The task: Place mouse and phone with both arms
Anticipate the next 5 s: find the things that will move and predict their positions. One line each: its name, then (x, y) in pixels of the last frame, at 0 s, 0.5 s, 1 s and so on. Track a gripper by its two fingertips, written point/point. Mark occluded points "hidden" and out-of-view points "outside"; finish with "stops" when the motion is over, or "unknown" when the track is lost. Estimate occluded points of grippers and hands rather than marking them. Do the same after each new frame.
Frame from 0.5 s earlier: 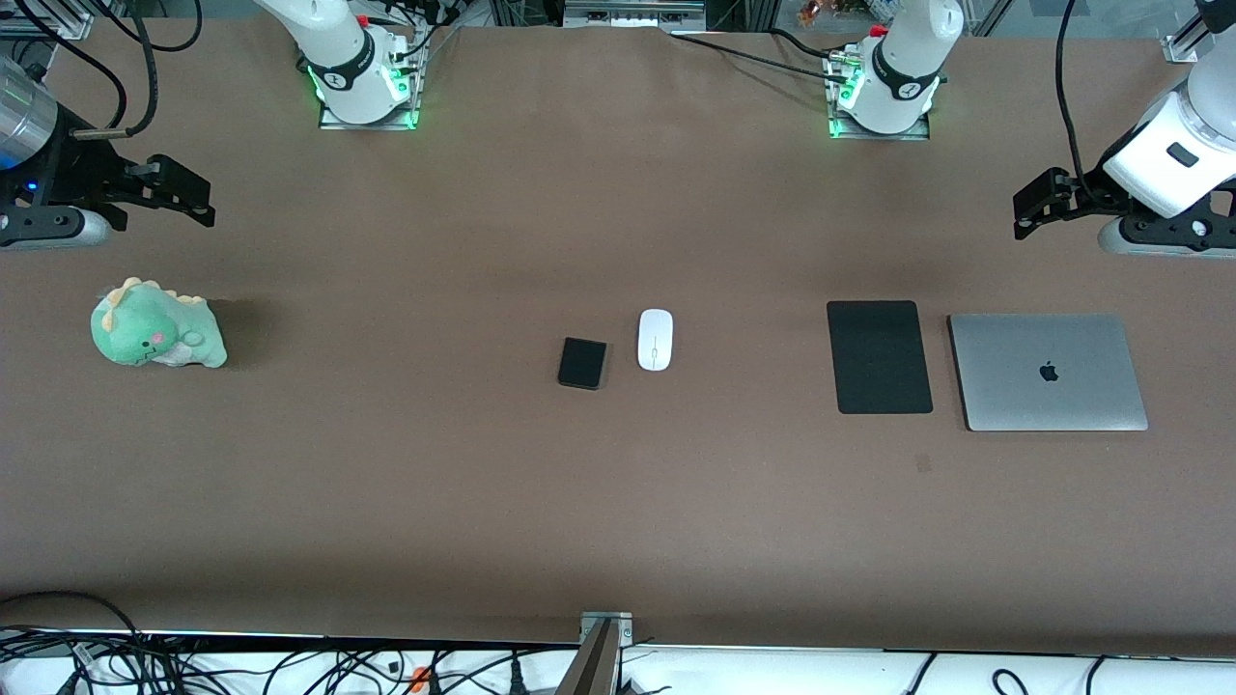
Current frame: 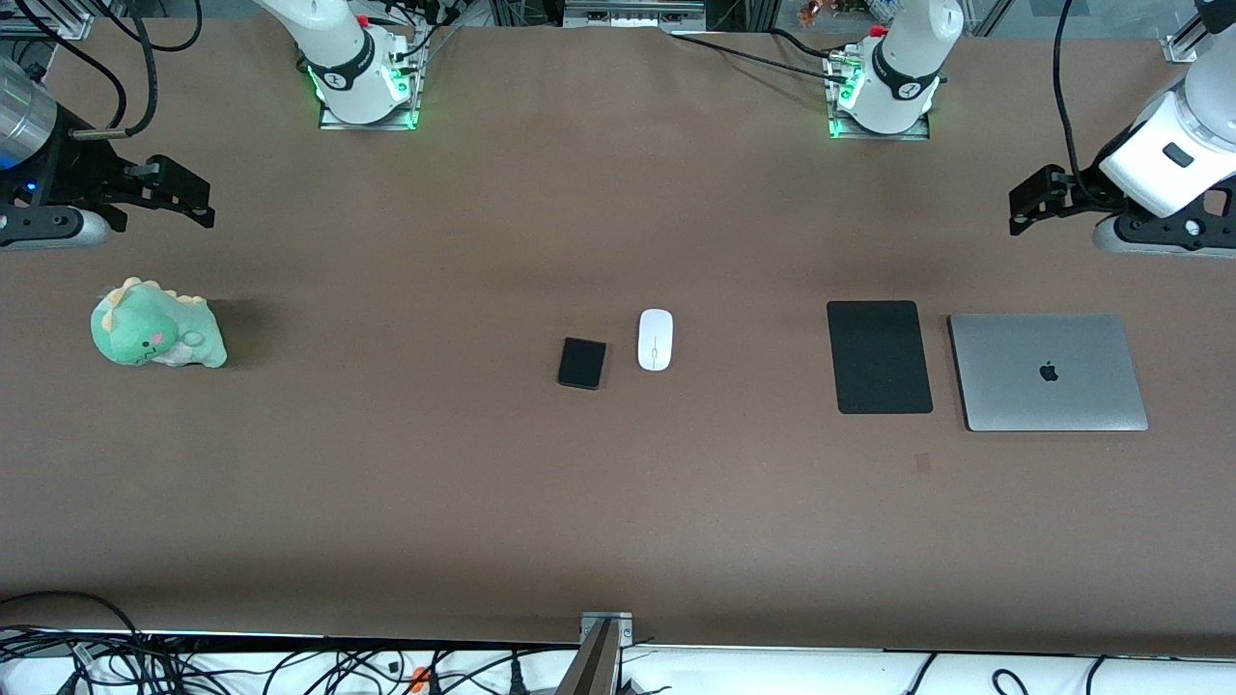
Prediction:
white computer mouse: (655, 338) (655, 338) (655, 338) (655, 338) hidden hidden hidden (900, 371) (901, 367) stops
robot's left gripper: (1015, 228)/(1094, 233) (938, 252)/(1004, 261) (807, 362)/(861, 368) (662, 338)/(714, 350) (628, 344)/(676, 351) (635, 345)/(675, 352) (680, 366)/(714, 368) (838, 394)/(874, 394) (905, 371)/(939, 374) (889, 367)/(922, 370) (884, 367)/(935, 372)
robot's right gripper: (130, 228)/(209, 224) (142, 230)/(219, 225) (141, 231)/(217, 226) (141, 232)/(217, 226) (141, 232)/(217, 227) (141, 232)/(217, 227) (156, 239)/(231, 233) (284, 298)/(349, 299) (441, 330)/(498, 342) (526, 355)/(573, 372) (560, 361)/(607, 373)

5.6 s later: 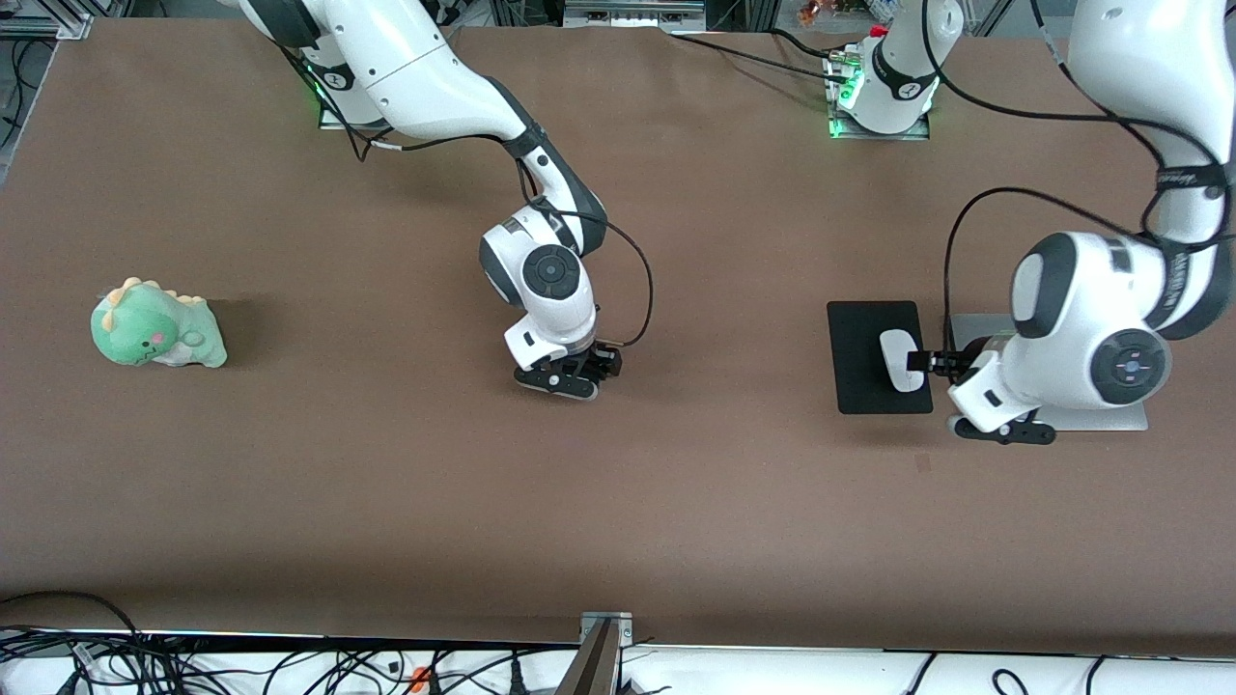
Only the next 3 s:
small black phone: (581, 363) (567, 369) (477, 383) (398, 382) (364, 379) stops
robot's left gripper: (915, 362)/(972, 367) (966, 326)/(1033, 331) (1029, 307)/(1103, 310) (1004, 280)/(1078, 277) (1008, 253)/(1087, 264) (1017, 249)/(1097, 260) (1021, 256)/(1102, 267)
robot's right gripper: (555, 364)/(602, 375) (556, 367)/(595, 375) (451, 390)/(495, 390) (335, 393)/(376, 384) (330, 388)/(374, 380) (297, 392)/(352, 388) (215, 327)/(282, 324)

